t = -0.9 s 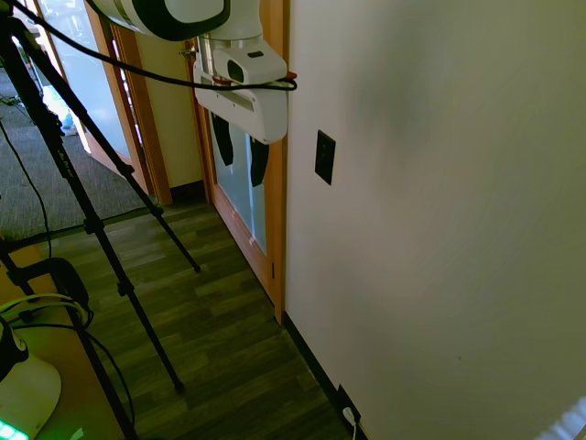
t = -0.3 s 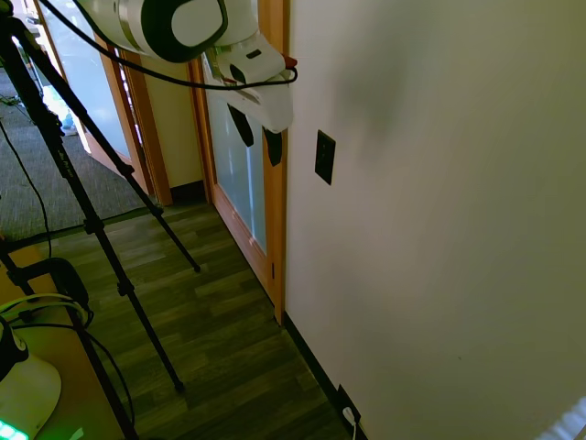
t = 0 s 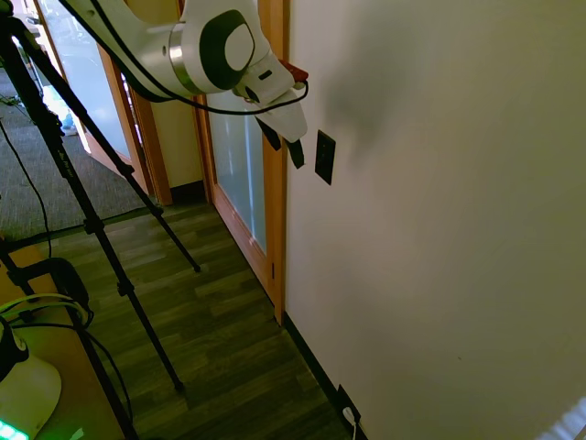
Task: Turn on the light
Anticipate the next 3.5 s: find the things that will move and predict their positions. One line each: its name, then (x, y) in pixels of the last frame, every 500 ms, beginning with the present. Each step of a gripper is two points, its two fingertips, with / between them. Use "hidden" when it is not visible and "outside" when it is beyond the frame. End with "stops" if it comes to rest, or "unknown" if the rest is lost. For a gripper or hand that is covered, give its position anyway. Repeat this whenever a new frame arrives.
robot gripper: (277, 150)/(299, 169) (290, 154)/(310, 171) (308, 165)/(326, 183) (314, 170)/(325, 181) (319, 173)/(324, 179) (320, 174)/(323, 177) (319, 156)/(322, 159) (309, 141)/(312, 143)

